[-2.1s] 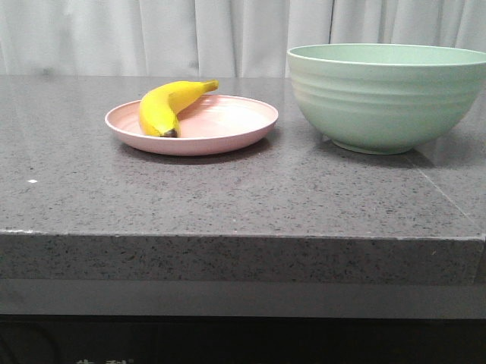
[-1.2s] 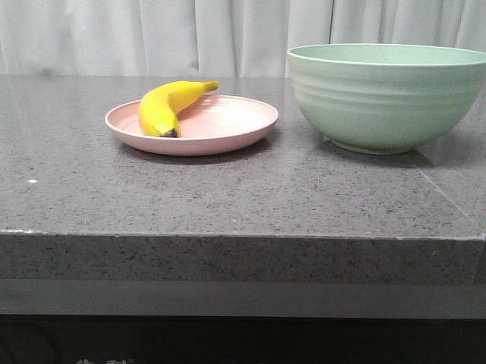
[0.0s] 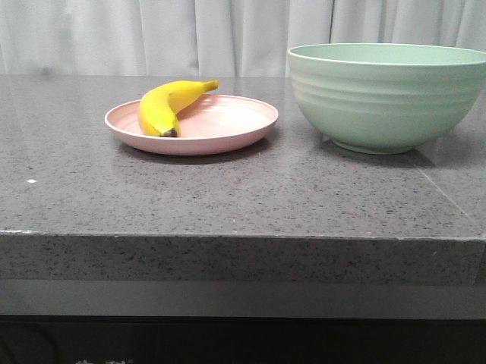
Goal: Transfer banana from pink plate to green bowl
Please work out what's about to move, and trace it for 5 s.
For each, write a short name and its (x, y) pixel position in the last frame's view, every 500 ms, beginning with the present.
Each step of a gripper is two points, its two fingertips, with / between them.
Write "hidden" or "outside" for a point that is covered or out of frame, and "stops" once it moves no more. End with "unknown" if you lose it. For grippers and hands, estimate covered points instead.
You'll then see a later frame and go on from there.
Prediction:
yellow banana: (172, 105) (172, 105) (172, 105) (172, 104) (177, 103) (199, 100) (179, 21) (217, 11) (216, 9) (214, 5) (222, 1)
pink plate: (191, 125) (191, 125) (192, 125) (192, 124) (194, 124) (200, 124) stops
robot's left gripper: outside outside (15, 55)/(80, 47) (133, 124)/(184, 119) (136, 132)/(182, 128) (154, 123)/(177, 121) (149, 20)/(174, 15) (189, 24)/(217, 18) (192, 21)/(220, 15) (192, 15)/(220, 9) (181, 13)/(237, 1)

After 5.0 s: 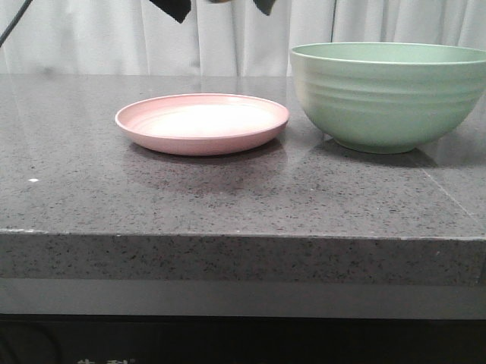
yellow banana: (220, 1) (392, 30) (374, 59) (364, 67) stops
robot's left gripper: (181, 13)/(238, 1) outside outside outside outside outside outside outside outside outside outside
robot's right gripper: outside outside outside/(407, 0) outside/(420, 4) outside outside outside outside stops

